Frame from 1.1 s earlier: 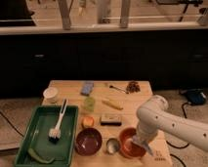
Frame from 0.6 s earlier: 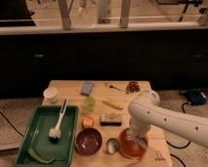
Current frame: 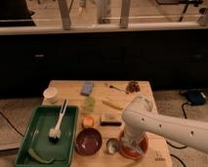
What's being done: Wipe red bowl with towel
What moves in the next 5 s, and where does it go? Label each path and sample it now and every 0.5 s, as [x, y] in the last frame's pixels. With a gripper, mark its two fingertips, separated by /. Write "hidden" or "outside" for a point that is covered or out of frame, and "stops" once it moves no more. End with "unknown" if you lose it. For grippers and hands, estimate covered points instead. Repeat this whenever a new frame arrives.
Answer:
blue-grey towel: [131, 145] [140, 150] [141, 140] [131, 138] [133, 146] [140, 148] [141, 143] [138, 139] [136, 137] stops
robot's right gripper: [134, 145]/[133, 145] [144, 151]/[143, 151] [145, 142]/[144, 142] [133, 138]/[131, 138] [135, 149]/[133, 150] [145, 152]/[144, 152] [144, 142]/[143, 142] [140, 138]/[138, 139] stops

